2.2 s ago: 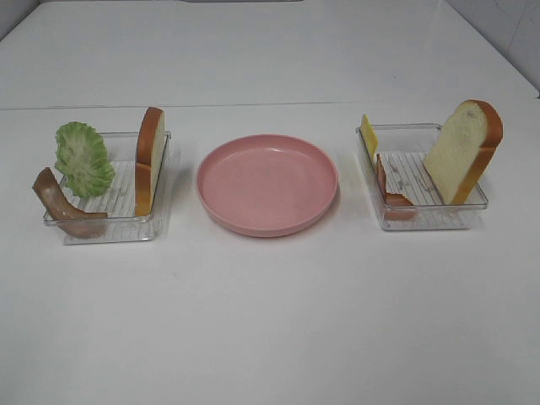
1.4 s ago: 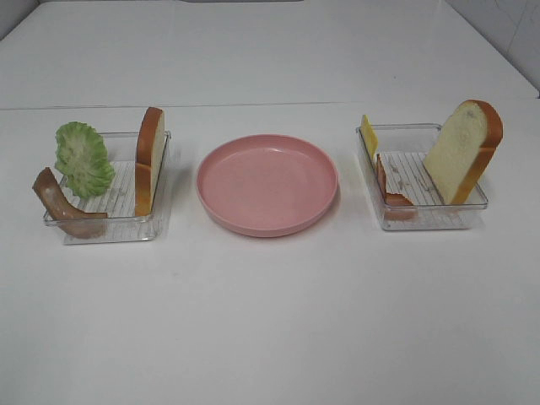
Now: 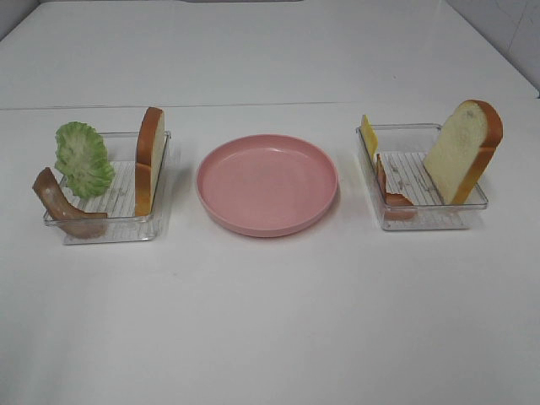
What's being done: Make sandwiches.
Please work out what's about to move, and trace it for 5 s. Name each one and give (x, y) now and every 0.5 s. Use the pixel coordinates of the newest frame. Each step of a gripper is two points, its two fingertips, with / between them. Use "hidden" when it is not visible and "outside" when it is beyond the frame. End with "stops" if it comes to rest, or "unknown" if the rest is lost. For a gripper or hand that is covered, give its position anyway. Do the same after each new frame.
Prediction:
white bread slice: (149, 161) (149, 161) (149, 161) (149, 161) (149, 161) (148, 162) (143, 159) (159, 117) (220, 119) (276, 157) (278, 166)
left gripper: outside outside (10, 101)/(67, 96) (83, 122)/(147, 123) (119, 135)/(177, 139) (134, 143)/(169, 148) (131, 134)/(156, 142) (142, 86)/(168, 97) (197, 93)/(224, 98) (249, 136)/(277, 135) (247, 145)/(283, 138)

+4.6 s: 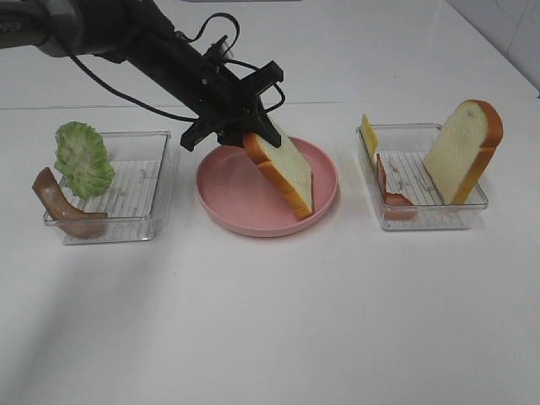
white bread slice: (279, 168) (277, 165) (273, 164) (265, 171) (259, 182) stops
green lettuce leaf: (84, 159) (84, 159) (84, 159) (84, 159) (84, 159) (84, 159) (84, 159) (86, 158) (88, 157) (106, 147) (186, 99)
left gripper: (251, 146)/(279, 145) (246, 145)/(284, 137) (239, 142)/(285, 128) (208, 118)/(264, 104) (150, 60)/(214, 62) (59, 34)/(125, 32) (14, 84)/(78, 85) (33, 106)/(77, 108) (60, 123)/(84, 126) (99, 127)/(105, 130) (178, 80)/(185, 79)

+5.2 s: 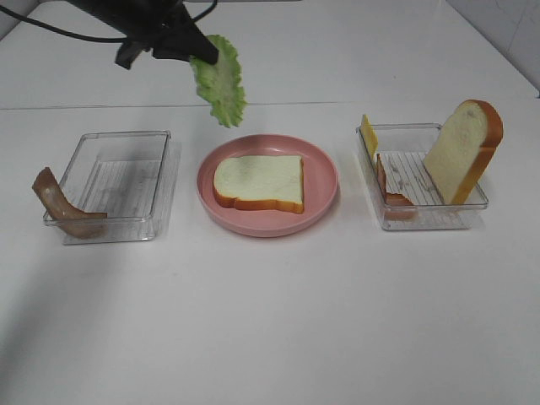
green lettuce leaf: (219, 80) (301, 104) (285, 154) (266, 171) (262, 175) stops
left gripper: (210, 62)/(217, 59) (294, 89)/(300, 85) (279, 138)/(286, 137) (240, 150)/(259, 149) (187, 104)/(241, 110) (106, 81)/(168, 85) (24, 63)/(93, 70) (1, 131)/(45, 136) (0, 177)/(56, 180) (23, 191)/(67, 191) (44, 192)/(63, 192)

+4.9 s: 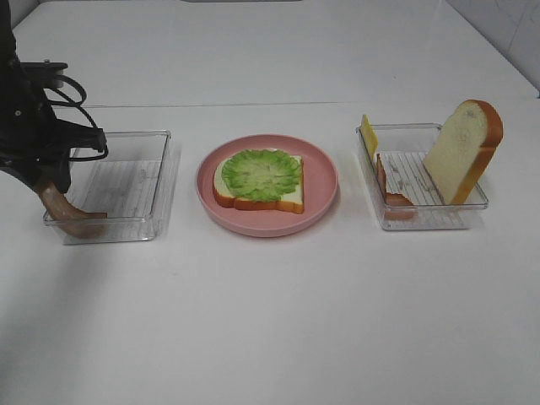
brown bacon strip: (66, 209) (73, 206) (138, 131) (229, 132) (304, 136) (279, 161) (265, 165) (263, 168) stops
left gripper: (41, 192)/(65, 192) (56, 187)/(64, 186) (126, 113)/(133, 109) (218, 117)/(225, 112) (292, 124)/(299, 118) (256, 150)/(264, 143) (216, 143)/(232, 138) (143, 97)/(189, 94) (57, 43)/(101, 44) outside outside

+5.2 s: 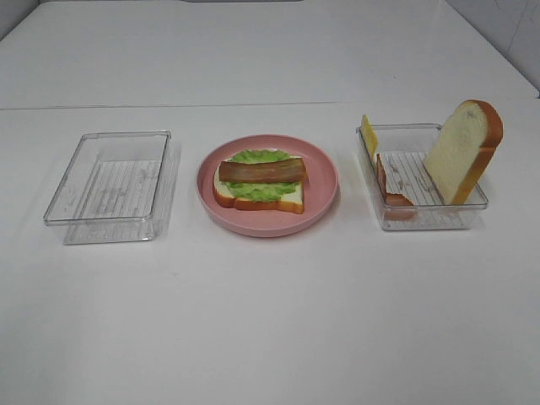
reddish bacon strip: (391, 193) (391, 193) (391, 193) (391, 193) (391, 193) (391, 193) (391, 189) (348, 145) (258, 92) (219, 131) (255, 165)
right gripper: outside outside outside (483, 22)/(524, 34) (407, 111)/(444, 116) (367, 168)/(398, 167) (374, 171)/(390, 171) (343, 118)/(348, 123) (263, 59)/(268, 66) (229, 108)/(234, 114) (271, 147)/(285, 154)

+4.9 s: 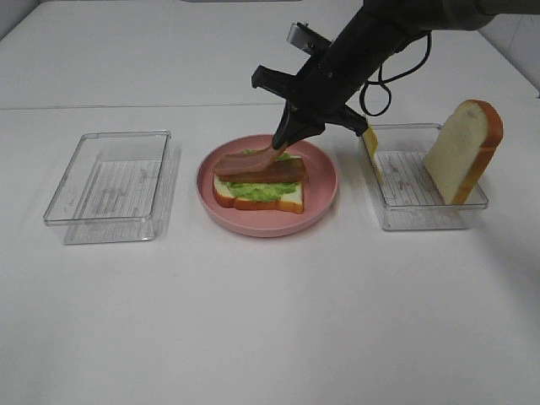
reddish bacon strip: (252, 160) (263, 176) stops
yellow cheese slice: (370, 146) (370, 146) (370, 146) (370, 146) (370, 146) (370, 146) (374, 147) (375, 108) (321, 90) (244, 140) (249, 167)
right gripper: (273, 145)/(278, 149) (263, 153)/(303, 165) (308, 111)/(358, 111) (340, 96)/(391, 90) (349, 117)/(388, 116) (354, 132)/(382, 133) (368, 138)/(377, 140) (373, 98)/(378, 100) (316, 75)/(321, 79) (244, 123)/(249, 128) (267, 155)/(272, 159)

